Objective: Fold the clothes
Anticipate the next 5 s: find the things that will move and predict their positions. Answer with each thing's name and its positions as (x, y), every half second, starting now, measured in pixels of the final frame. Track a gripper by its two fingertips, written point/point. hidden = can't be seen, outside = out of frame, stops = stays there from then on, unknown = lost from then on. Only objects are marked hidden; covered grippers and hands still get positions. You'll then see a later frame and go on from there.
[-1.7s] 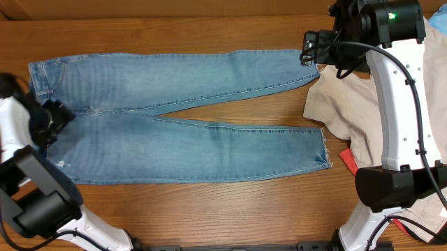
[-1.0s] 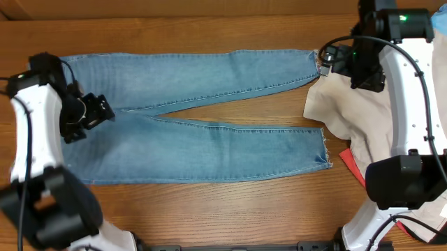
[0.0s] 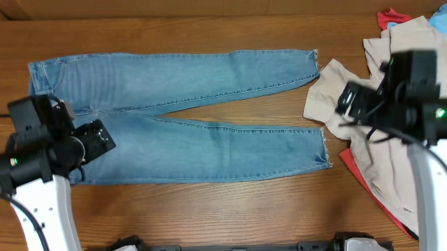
robot's left gripper: (78, 155)/(109, 136) (87, 180)/(117, 154) (79, 183)/(106, 154) (79, 182)/(105, 153) (80, 184)/(106, 155) (79, 185)/(106, 156) (73, 189)/(100, 159) (47, 199)/(61, 163) (46, 190)/(57, 162) (41, 185)/(51, 165) (41, 190)/(53, 166)
robot's right gripper: (337, 104)/(375, 119) (312, 160)/(342, 180) (303, 166)/(328, 188) (306, 161)/(324, 178) (311, 158)/(325, 171) (318, 164)/(320, 166) stops

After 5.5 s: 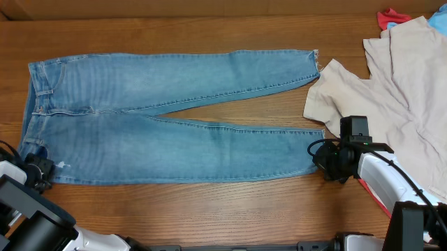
blue denim jeans: (156, 120) (158, 119) (162, 121) (167, 128) (162, 133) stops
robot's left gripper: (43, 181)/(49, 170) (57, 174)/(57, 174) (38, 169)/(38, 169) (42, 197)/(42, 197) (19, 169)/(19, 169) (25, 156)/(26, 156) stops
robot's right gripper: (318, 165)/(319, 166) (318, 167)/(319, 167) (329, 159)/(329, 159) (349, 132)/(350, 133) (354, 91)/(357, 92) (345, 99)/(354, 102) (324, 146)/(337, 152) (318, 184)/(329, 193) (314, 193)/(323, 202) (309, 198)/(317, 208) (311, 197)/(316, 203)

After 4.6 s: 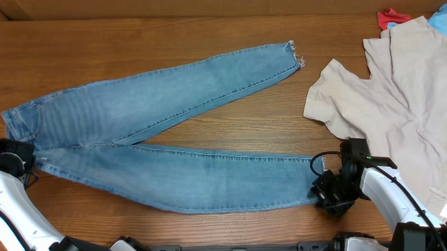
blue denim jeans: (159, 135) (159, 135) (159, 135) (158, 120) (157, 106) (154, 102) (148, 100) (148, 100) (149, 97) stops
robot's left gripper: (25, 159)/(25, 159) (25, 159)/(26, 159) (26, 159)/(26, 159) (26, 160)/(26, 159) (23, 149)/(23, 149) (30, 129)/(30, 129) (22, 121)/(22, 121) (28, 116)/(28, 116) (13, 109)/(24, 78) (57, 143)/(72, 114) (70, 161)/(86, 131)
robot's right gripper: (309, 198)/(316, 206) (311, 196)/(316, 203) (313, 195)/(314, 195) (341, 110)/(341, 110) (337, 86)/(337, 86) (332, 63)/(332, 63) (311, 60)/(312, 60) (308, 52)/(308, 52) (290, 34)/(315, 46) (295, 56)/(322, 68) (287, 61)/(311, 69)

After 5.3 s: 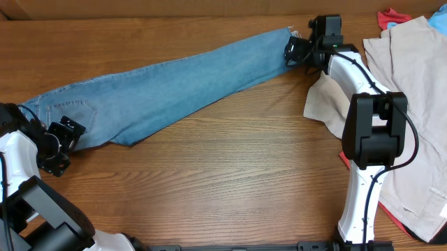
blue denim jeans: (150, 94) (150, 94) (150, 94) (150, 94) (150, 94) (154, 95) (156, 95) (156, 95) (158, 96) (169, 100) (184, 106)
robot's right gripper: (287, 48)/(310, 54) (287, 46)/(306, 49) (287, 46)/(304, 49) (288, 45)/(304, 47) (291, 53)/(298, 54) (299, 57)/(300, 57) (308, 60)/(323, 64) (303, 63)/(319, 66) (308, 66)/(308, 66) (351, 76)/(351, 76) (363, 100)/(363, 100)

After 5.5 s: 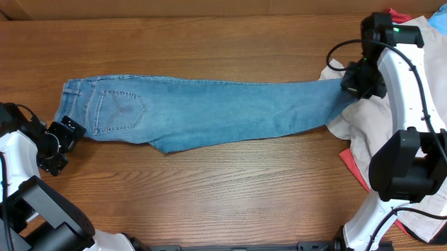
blue denim jeans: (200, 112) (191, 112) (179, 112) (169, 112) stops
robot's left gripper: (68, 160)/(86, 131) (68, 160)/(86, 131) (68, 159)/(86, 131) (68, 159)/(86, 131) (68, 160)/(86, 131) (68, 160)/(86, 131) (68, 160)/(86, 131) (57, 141)/(77, 115) (63, 143)/(82, 118) (64, 138)/(79, 117) (66, 138)/(82, 117)
robot's right gripper: (354, 96)/(354, 96) (316, 95)/(317, 95) (251, 102)/(251, 102) (214, 103)/(214, 103) (200, 104)/(200, 104) (188, 110)/(206, 103) (203, 108)/(214, 104) (216, 112)/(227, 108) (222, 108)/(234, 105) stops

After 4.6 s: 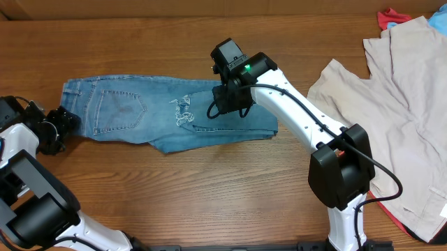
blue denim jeans: (168, 112) (168, 112) (168, 114) (169, 115) (168, 116) (167, 115) (165, 115) (165, 115) (157, 115) (131, 115) (151, 112)
robot's left gripper: (65, 137)/(79, 118) (68, 136)/(80, 120) (78, 130)/(79, 129) (80, 136)/(80, 135) (80, 136)/(80, 135) (80, 136)/(80, 135) (80, 136)/(80, 135) (80, 136)/(80, 135) (77, 133)/(78, 132) (29, 85)/(30, 83) (142, 78)/(144, 77)
robot's right gripper: (220, 108)/(233, 104) (220, 108)/(232, 104) (219, 107)/(230, 104) (193, 120)/(209, 113) (189, 133)/(204, 126) (196, 129)/(196, 129) (179, 113)/(179, 113) (164, 124)/(179, 116) (208, 100)/(228, 94) (293, 73)/(315, 76) (293, 74)/(315, 77)

